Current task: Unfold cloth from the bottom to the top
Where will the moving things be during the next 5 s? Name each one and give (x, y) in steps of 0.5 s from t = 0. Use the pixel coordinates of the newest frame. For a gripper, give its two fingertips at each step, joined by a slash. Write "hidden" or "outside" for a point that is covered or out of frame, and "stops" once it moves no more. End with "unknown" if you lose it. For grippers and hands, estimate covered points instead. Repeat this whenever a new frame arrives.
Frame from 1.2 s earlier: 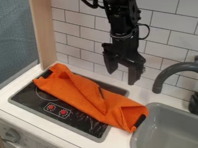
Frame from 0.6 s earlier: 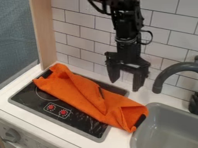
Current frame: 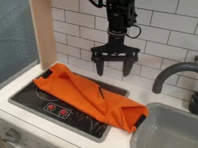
orange cloth: (91, 97) (91, 97) (91, 97) (91, 97) (91, 97) (91, 97) (91, 97) (91, 97) (92, 98) (94, 97) (96, 96)
black robot gripper: (101, 76)/(125, 76) (98, 79)/(119, 74) (91, 88)/(109, 83) (87, 95)/(103, 88) (90, 98)/(106, 90) (94, 99)/(110, 91) (96, 99)/(110, 92) (100, 98)/(106, 95) (103, 95)/(107, 93) (107, 87)/(110, 85) (111, 76)/(114, 74)

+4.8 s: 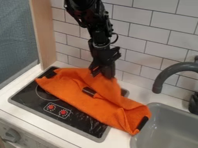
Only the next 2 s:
orange cloth: (95, 97) (97, 95) (99, 95) stops
black robot gripper: (109, 79)/(112, 78) (113, 73)/(116, 71) (113, 72)/(117, 71) (112, 76)/(116, 72) (110, 78)/(118, 69)

